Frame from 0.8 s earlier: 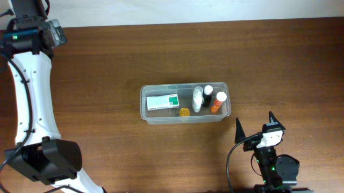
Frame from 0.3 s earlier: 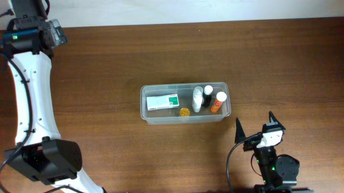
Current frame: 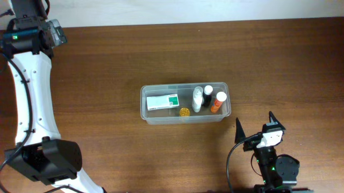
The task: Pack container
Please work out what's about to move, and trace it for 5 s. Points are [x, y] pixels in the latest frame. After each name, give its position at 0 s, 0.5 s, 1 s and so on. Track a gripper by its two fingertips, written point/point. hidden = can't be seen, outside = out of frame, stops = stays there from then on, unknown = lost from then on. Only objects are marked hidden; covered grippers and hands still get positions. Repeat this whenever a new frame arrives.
robot's left gripper: [18, 44]/[51, 34] [18, 44]/[51, 34] [21, 55]/[55, 46] outside/[24, 48] outside/[25, 128] [27, 136]/[68, 124] [63, 118]/[98, 114] [72, 117]/[104, 115] [82, 122]/[111, 119] [85, 125]/[113, 122] [85, 125]/[113, 122]

